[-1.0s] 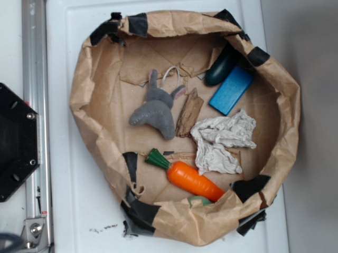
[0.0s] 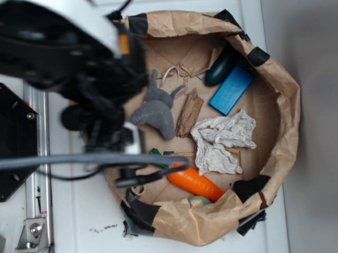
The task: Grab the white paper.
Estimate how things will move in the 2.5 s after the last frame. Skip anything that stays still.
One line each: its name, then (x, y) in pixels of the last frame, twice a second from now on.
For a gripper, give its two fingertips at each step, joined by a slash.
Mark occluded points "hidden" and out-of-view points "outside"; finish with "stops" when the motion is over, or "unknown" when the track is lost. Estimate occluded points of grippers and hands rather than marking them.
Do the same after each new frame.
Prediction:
crumpled white paper: (222, 140) (222, 140) (222, 141) (217, 144) (196, 146) (163, 126)
black robot gripper: (116, 82)/(103, 129) (185, 91)/(177, 134) (218, 104)/(214, 137) (224, 117)/(223, 131) (201, 119)/(200, 130) (170, 91)/(169, 103)

